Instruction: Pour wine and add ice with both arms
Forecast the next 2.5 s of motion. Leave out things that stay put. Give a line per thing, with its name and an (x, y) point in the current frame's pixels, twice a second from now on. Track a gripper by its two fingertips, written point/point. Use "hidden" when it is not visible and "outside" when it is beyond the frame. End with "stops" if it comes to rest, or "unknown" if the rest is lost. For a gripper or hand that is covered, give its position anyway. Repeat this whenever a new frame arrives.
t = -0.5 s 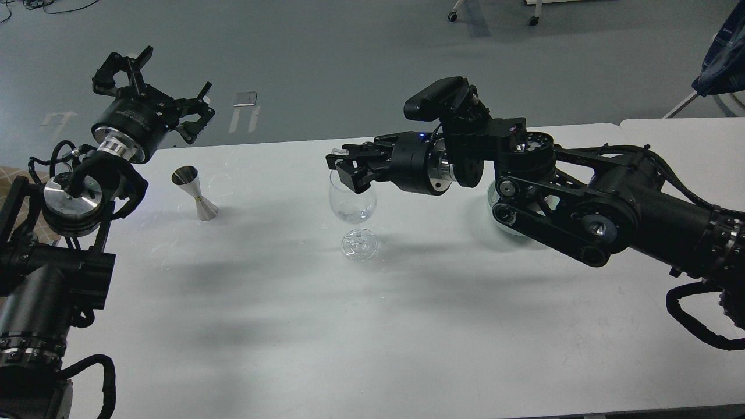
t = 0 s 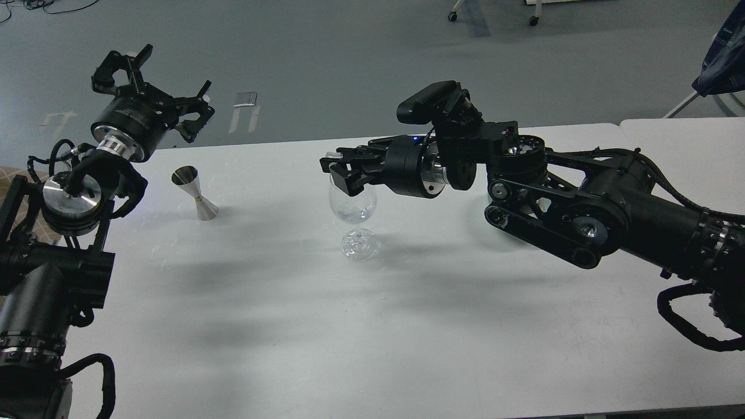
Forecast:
clear ice cube: (333, 158) (355, 211) stops
robot's left gripper: (150, 49)/(205, 81) (150, 46)/(204, 79) (150, 47)/(204, 80) (143, 38)/(200, 73) (122, 18)/(183, 55) (146, 17)/(200, 56)
robot's right gripper: (325, 168)/(338, 160) (328, 166)/(345, 156) (320, 123)/(362, 104) outside outside outside/(522, 19)

